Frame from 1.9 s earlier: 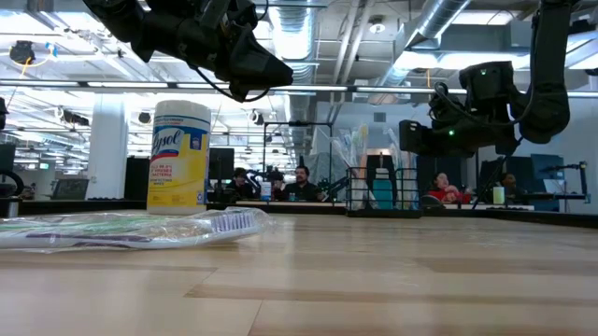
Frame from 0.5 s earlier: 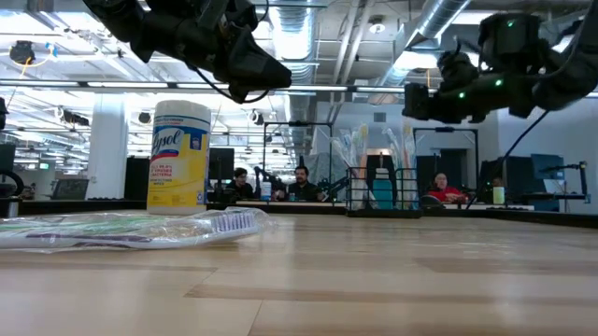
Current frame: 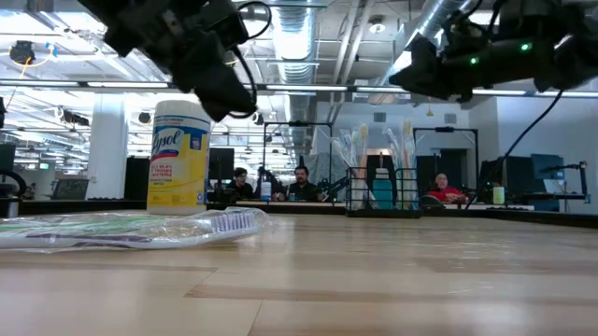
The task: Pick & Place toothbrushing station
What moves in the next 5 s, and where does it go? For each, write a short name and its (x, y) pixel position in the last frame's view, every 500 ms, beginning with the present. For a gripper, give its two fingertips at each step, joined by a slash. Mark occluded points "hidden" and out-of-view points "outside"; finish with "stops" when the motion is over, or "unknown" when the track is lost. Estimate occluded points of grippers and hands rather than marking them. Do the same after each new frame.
green toothbrush in clear wrapper: (114, 225) (114, 225) (114, 225) (114, 225) (114, 225) (114, 225) (126, 221) (184, 202) (269, 109) (288, 78) (294, 49)
robot's left gripper: (255, 110)/(250, 101) (179, 139)/(169, 129) (131, 187)/(121, 178) (126, 200)/(112, 186) (126, 216)/(109, 201) (111, 228)/(93, 213) (109, 241)/(102, 235) (175, 211)/(175, 210) (272, 111)/(272, 110) (291, 76)/(291, 75) (295, 50)/(295, 50)
robot's right gripper: (391, 81)/(403, 87) (376, 63)/(385, 69) (376, 66)/(385, 71) (376, 67)/(385, 71) (377, 68)/(385, 72) (377, 69)/(384, 73) (377, 70)/(384, 73) (377, 70)/(384, 74) (377, 70)/(383, 74) (375, 68)/(381, 72) (362, 39)/(365, 48)

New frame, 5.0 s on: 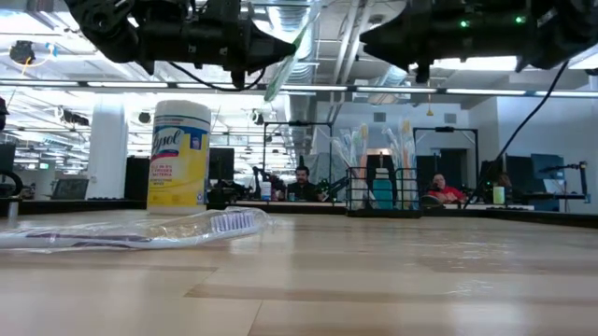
green toothbrush in clear wrapper: (294, 49) (296, 45) (299, 56) (299, 51) (302, 53) (305, 56) (311, 68) (323, 97) (339, 112) (351, 123) (356, 132)
robot's left gripper: (295, 50)/(295, 50) (296, 47)/(296, 46) (300, 56)/(301, 55) (300, 51)/(300, 51) (300, 48)/(300, 48) (305, 54)/(306, 53) (303, 59)/(305, 55) (302, 68)/(305, 64) stops
robot's right gripper: (362, 39)/(365, 48) (321, 34)/(326, 42) (312, 20)/(316, 29) (311, 24)/(313, 30) (312, 21)/(313, 26) (306, 28)/(307, 30) (308, 42)/(308, 42) (322, 76)/(322, 76) (337, 95)/(338, 95) (348, 104)/(349, 104) (353, 116)/(353, 116)

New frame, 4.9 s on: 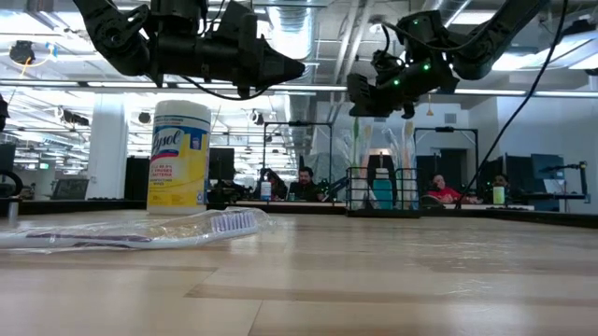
green toothbrush in clear wrapper: (356, 132) (356, 134) (357, 137) (355, 158) (353, 164) stops
robot's left gripper: (302, 72)/(304, 68) (302, 72)/(304, 68) (302, 73)/(304, 69) (302, 73)/(304, 69) (302, 74)/(304, 71) (302, 79)/(304, 75) (305, 78)/(306, 73) (305, 78)/(306, 74) (307, 71)/(307, 66) (285, 108)/(281, 102) (214, 150)/(206, 141)
robot's right gripper: (352, 113)/(353, 113) (353, 118)/(353, 118) (354, 120)/(354, 121) (346, 141)/(346, 141) (345, 145)/(348, 145) (340, 136)/(349, 137) (346, 132)/(358, 133) (342, 119)/(353, 120) (338, 99)/(348, 100) (336, 80)/(344, 83) (332, 82)/(339, 84)

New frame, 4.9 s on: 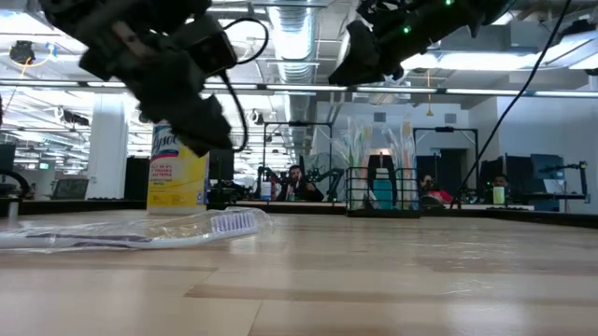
purple and white toothbrush in clear wrapper: (126, 235) (126, 235) (126, 235) (126, 235) (125, 236) (137, 223) (188, 165) (247, 95) (260, 82) (273, 69) (281, 63)
robot's left gripper: (231, 147)/(225, 139) (209, 179)/(197, 163) (187, 210)/(173, 192) (195, 230)/(182, 210) (192, 235)/(185, 223) (193, 228)/(193, 228) (258, 144)/(258, 144) (277, 60)/(277, 60) (280, 44)/(280, 44) (284, 35)/(284, 35) (294, 34)/(294, 34)
robot's right gripper: (332, 81)/(339, 83) (335, 88)/(342, 90) (336, 90)/(343, 92) (337, 91)/(343, 93) (338, 93)/(344, 94) (338, 93)/(344, 94) (338, 93)/(344, 94) (338, 93)/(344, 94) (322, 69)/(326, 74) (314, 42)/(316, 49) (302, 35)/(304, 42)

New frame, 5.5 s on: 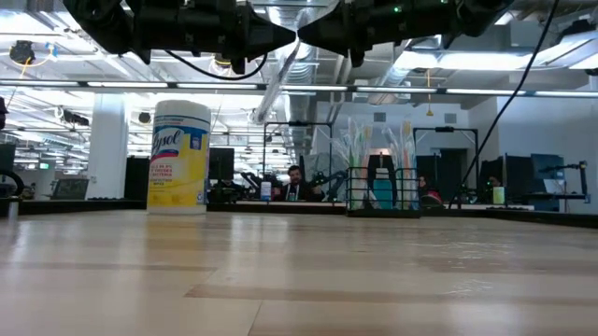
purple and white toothbrush in clear wrapper: (284, 67) (289, 69) (292, 74) (309, 91) (345, 101) (381, 110) (400, 115) (416, 118) (427, 121) (417, 127) (410, 134)
robot's left gripper: (295, 36)/(295, 36) (295, 37)/(295, 37) (295, 43)/(295, 41) (291, 57)/(294, 53) stops
robot's right gripper: (300, 34)/(301, 38) (301, 37)/(301, 37) (302, 42)/(302, 42) (314, 60)/(314, 60) (346, 70)/(346, 70) (384, 85)/(384, 85) (401, 101)/(401, 101) (422, 101)/(422, 101) (430, 102)/(430, 102) (418, 108)/(418, 108) (412, 120)/(412, 120)

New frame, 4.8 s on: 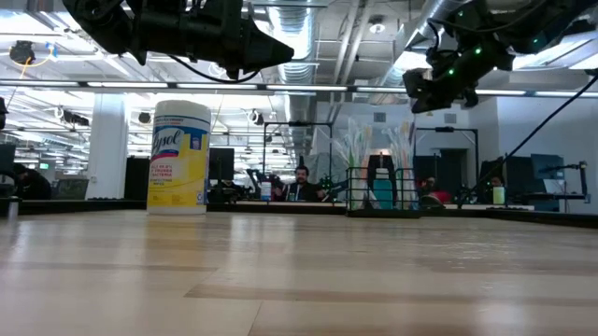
purple and white toothbrush in clear wrapper: (411, 130) (409, 140) (406, 151) (406, 158) (406, 163) stops
robot's left gripper: (291, 56)/(293, 52) (291, 56)/(293, 52) (291, 56)/(293, 52) (291, 56)/(293, 52) (291, 56)/(293, 52) (291, 56)/(293, 52) (291, 56)/(293, 52) (291, 56)/(293, 52) (291, 56)/(293, 52) (291, 56)/(293, 52) (275, 57)/(277, 53)
robot's right gripper: (415, 110)/(415, 110) (409, 130)/(409, 130) (407, 136)/(407, 136) (410, 142)/(410, 142) (408, 143)/(411, 144) (406, 141)/(410, 142) (403, 140)/(413, 141) (404, 130)/(413, 131) (407, 120)/(416, 122) (396, 108)/(403, 111) (385, 65)/(387, 70)

